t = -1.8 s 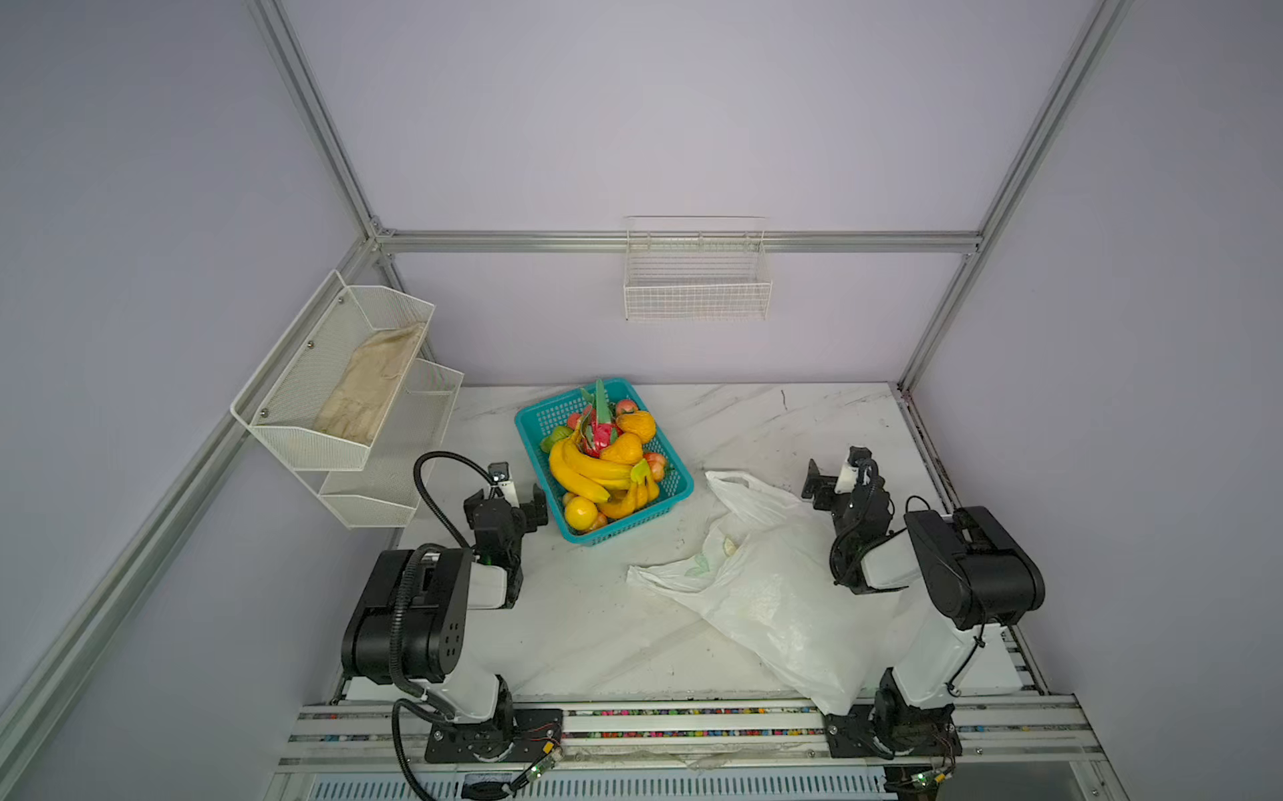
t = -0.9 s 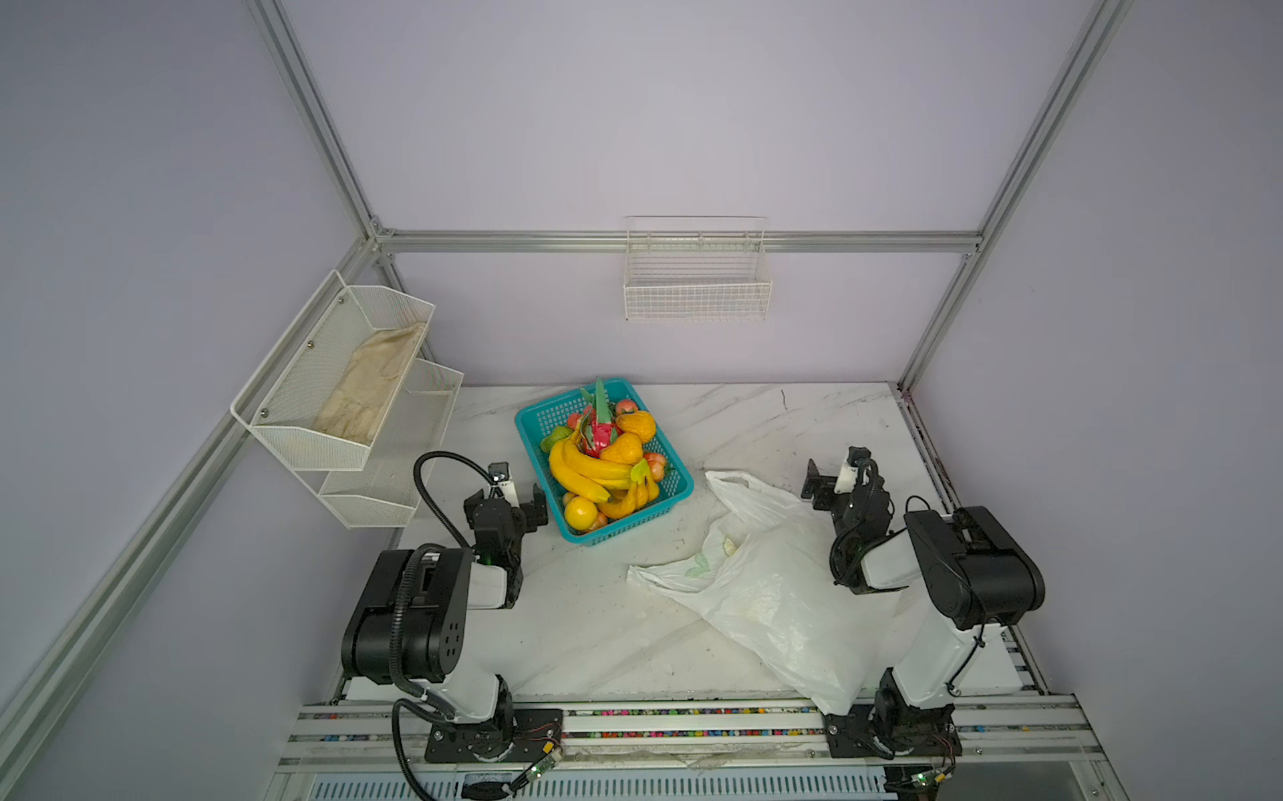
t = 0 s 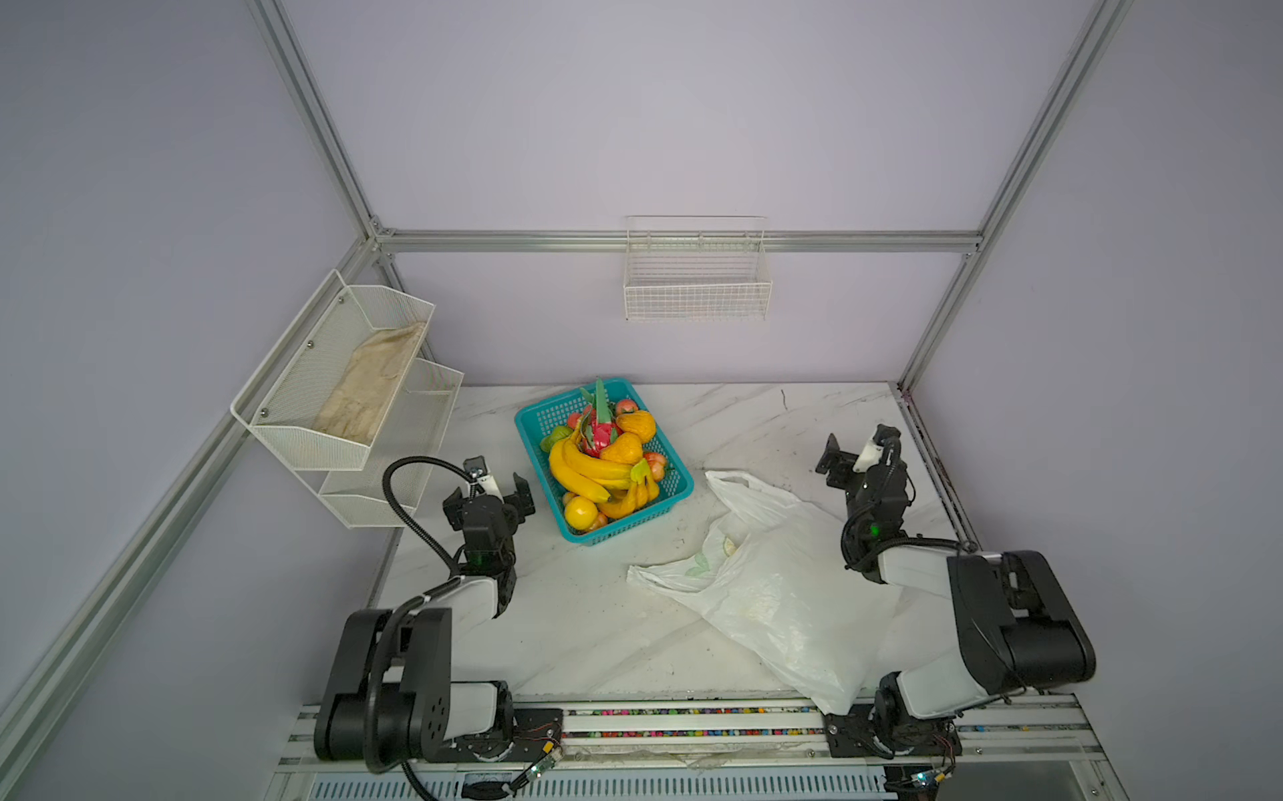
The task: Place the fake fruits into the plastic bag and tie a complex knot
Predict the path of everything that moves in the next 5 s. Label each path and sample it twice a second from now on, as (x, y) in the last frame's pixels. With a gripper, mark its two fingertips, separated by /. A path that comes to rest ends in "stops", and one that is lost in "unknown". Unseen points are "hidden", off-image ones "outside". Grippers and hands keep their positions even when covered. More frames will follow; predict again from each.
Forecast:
white plastic bag: (782, 579) (784, 581) (786, 583) (788, 581) (794, 548) (800, 519) (808, 525) (809, 526) (804, 507) (784, 496) (768, 498)
robot's left gripper: (462, 489)/(514, 477) (523, 492)/(571, 479) (547, 502)/(596, 495) (546, 504)/(595, 497) (555, 510)/(604, 506) (564, 514)/(612, 511) (563, 512)/(612, 510) (565, 513)/(613, 511) (566, 507)/(615, 509) (612, 439)/(657, 472) (668, 445)/(683, 501)
robot's right gripper: (834, 437)/(882, 448) (732, 465)/(773, 464) (726, 494)/(761, 486) (750, 490)/(752, 489) (783, 436)/(784, 435) (731, 438)/(747, 432) (739, 487)/(778, 475) (769, 506)/(794, 498) (807, 483)/(808, 483) (809, 456)/(811, 456) (792, 462)/(793, 462)

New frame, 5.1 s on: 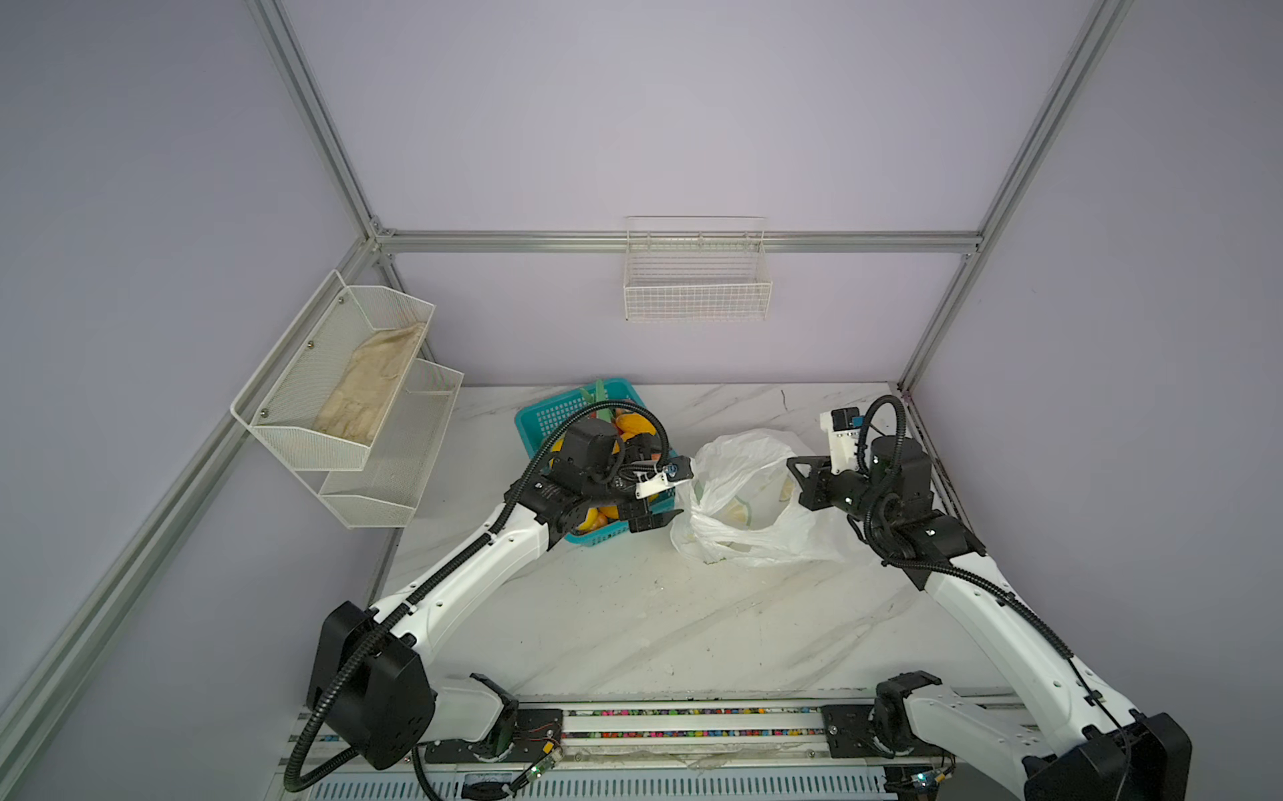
yellow-orange pear-shaped fruit: (638, 425) (638, 425) (638, 425) (638, 425) (638, 425) (638, 425) (638, 425) (638, 425) (638, 426) (639, 425) (662, 412)
robot's left gripper: (671, 451)/(681, 508) (699, 468)/(701, 510) (715, 442)/(716, 443) (713, 443)/(714, 444) (661, 442)/(694, 461) (587, 444)/(623, 444) (571, 408)/(604, 406) (578, 391)/(613, 389) (597, 398)/(620, 395) (605, 390)/(613, 390) (590, 354)/(598, 354)
robot's right gripper: (789, 461)/(790, 461) (775, 463)/(776, 463) (764, 468)/(784, 463) (760, 478)/(775, 472) (786, 455)/(787, 455) (771, 458)/(773, 458) stops

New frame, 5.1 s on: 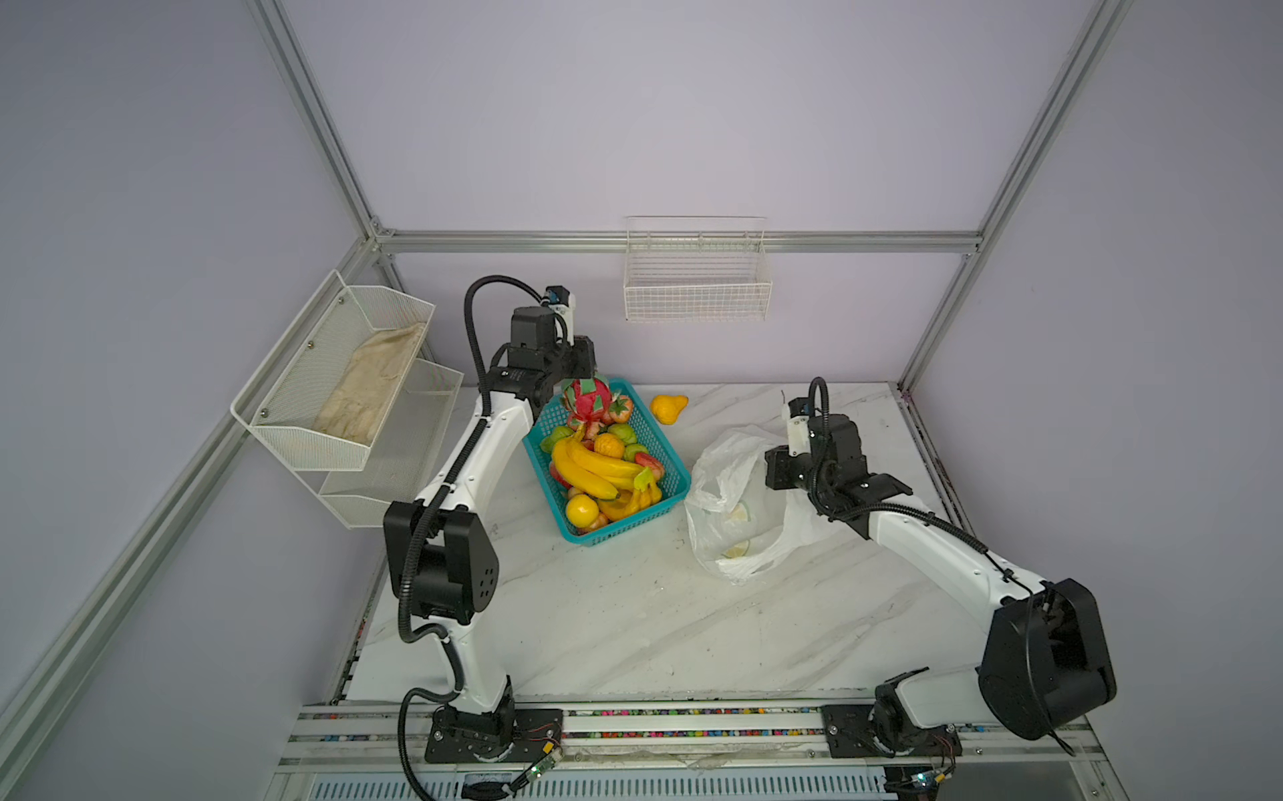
white plastic bag: (756, 503) (774, 487) (771, 475) (772, 475) (764, 488) (755, 502) (762, 503) stops
pink dragon fruit: (585, 396) (575, 433) (644, 491) (686, 519) (708, 517) (731, 515) (738, 523) (732, 528) stops
robot's left gripper: (584, 345)/(592, 345) (574, 378)/(582, 378) (662, 434)/(670, 438) (692, 466)/(699, 470) (719, 449)/(726, 451) (736, 467)/(744, 469) (736, 487)/(745, 490) (705, 495)/(735, 509) (663, 551)/(695, 559) (675, 560)/(705, 562) (678, 570)/(708, 567)
robot's right gripper: (767, 455)/(768, 455) (797, 441)/(798, 441) (786, 435)/(787, 435) (772, 433)/(773, 433) (756, 456)/(757, 456) (753, 448)/(754, 449) (767, 454)/(768, 455) (783, 461)/(783, 462) stops

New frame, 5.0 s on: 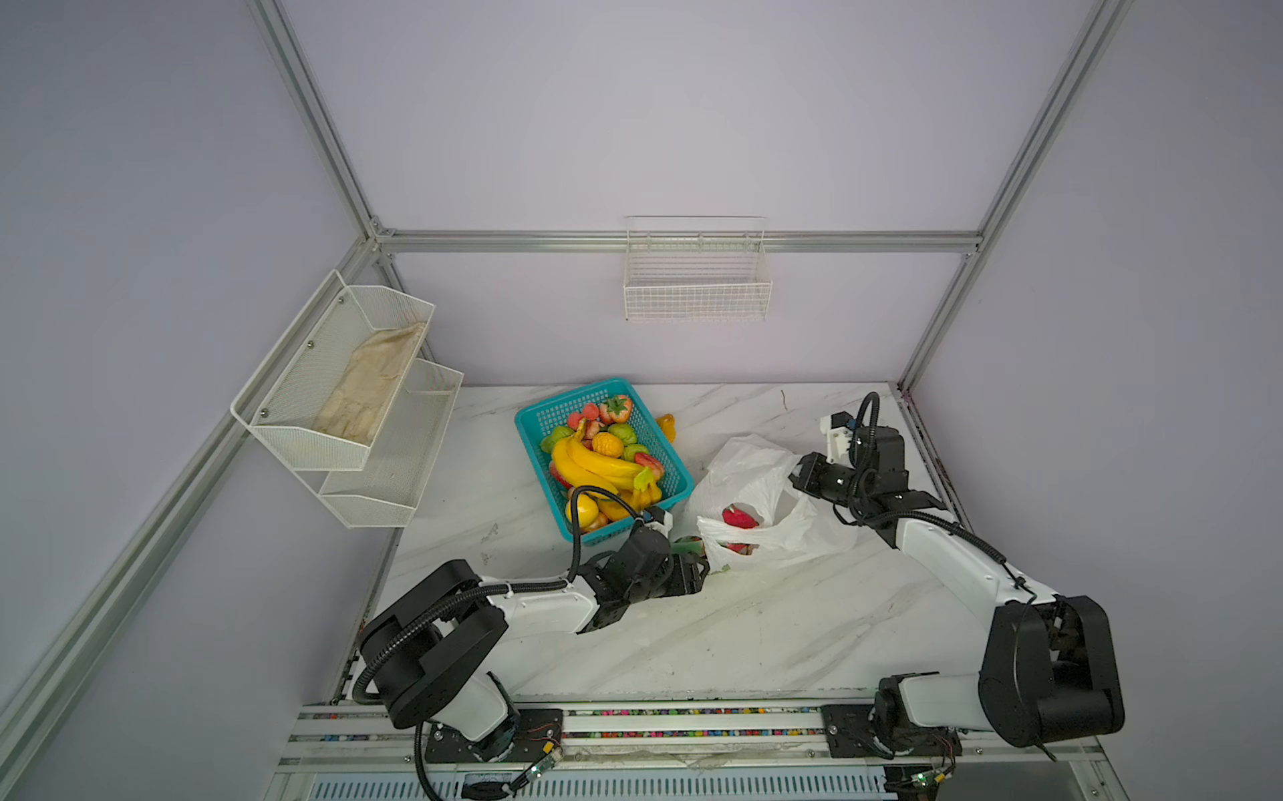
pink dragon fruit: (728, 533) (728, 533) (749, 529) (772, 523) (772, 520) (772, 517) (764, 515) (764, 515) (764, 515) hidden hidden
robot's left gripper: (678, 570)/(708, 567) (683, 574)/(701, 572) (700, 567)/(701, 567) (735, 528)/(736, 528) (742, 529)/(743, 530) (724, 547)/(736, 559) (654, 491)/(690, 520) (668, 500)/(694, 539) (688, 488)/(711, 529) (690, 466)/(705, 478) (706, 468)/(709, 470)
robot's right gripper: (784, 465)/(784, 466) (784, 466)/(785, 466) (791, 464)/(791, 464) (824, 433)/(825, 433) (832, 409)/(834, 410) (792, 426)/(794, 426) (773, 446)/(774, 446) (772, 446)/(773, 446) (769, 447)/(770, 447) (783, 447)/(784, 447) (787, 443)/(788, 443)

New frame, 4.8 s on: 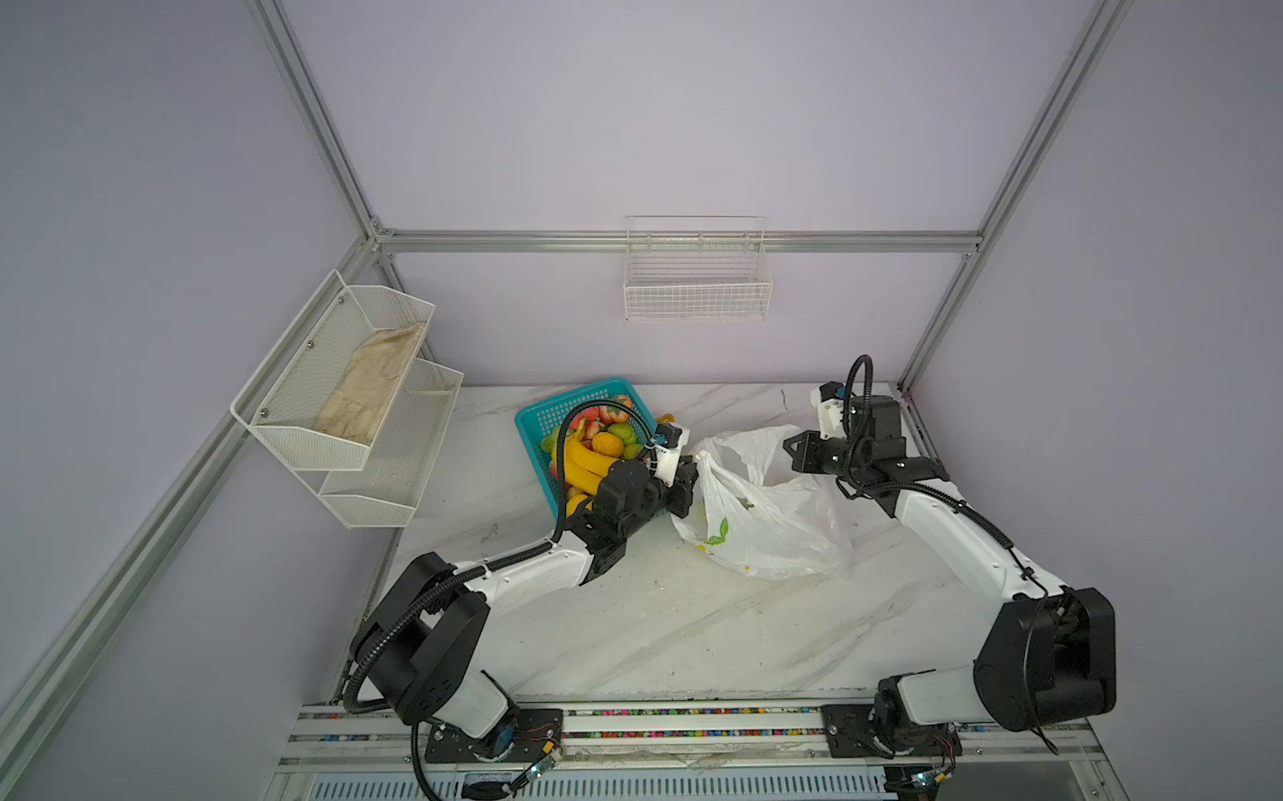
robot's left gripper: (694, 459)/(703, 465) (722, 480)/(723, 480) (736, 490)/(737, 491) (707, 474)/(718, 484) (744, 528)/(763, 551) (725, 522)/(753, 546) (756, 543)/(757, 545) (767, 498)/(768, 499) (822, 551)/(824, 554) (842, 605)/(845, 636) (779, 545)/(792, 603)
robot's right gripper: (785, 444)/(786, 444) (785, 417)/(786, 417) (761, 418)/(762, 418) (760, 447)/(761, 447) (764, 445)/(765, 445) (766, 443)/(767, 444) (767, 436)/(768, 436) (760, 397)/(761, 398) (773, 430)/(774, 430) (775, 441)/(776, 441) (776, 444)/(777, 444)

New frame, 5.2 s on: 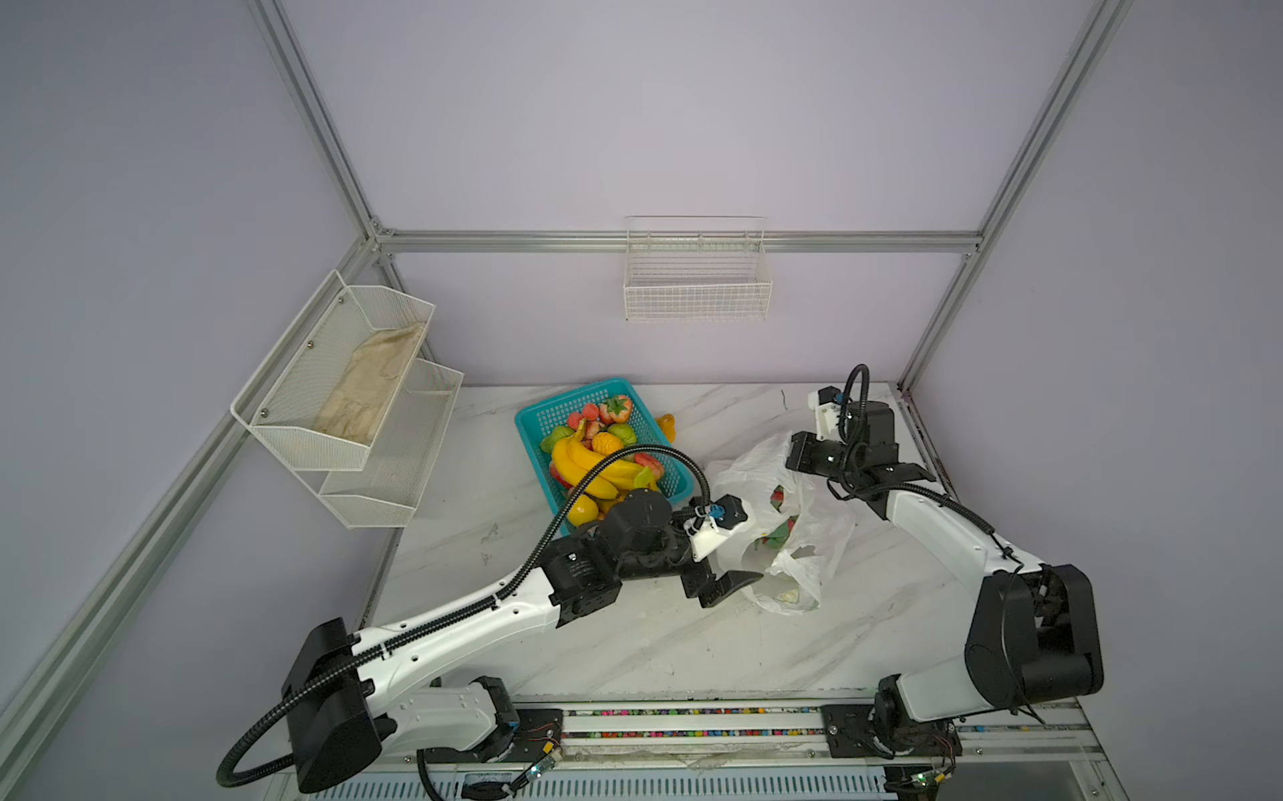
red peach: (619, 409) (619, 409) (619, 409) hidden hidden hidden (700, 480) (768, 552) (778, 559) hidden (764, 539)
robot's left gripper: (740, 520)/(760, 575) (604, 458)/(645, 469) (587, 414)/(625, 415) (602, 407)/(636, 413) (611, 405)/(633, 409) (608, 398)/(627, 401) (698, 482)/(716, 496) (762, 557)/(777, 576) (771, 552)/(792, 578) (755, 524)/(782, 560) (656, 459)/(692, 480)

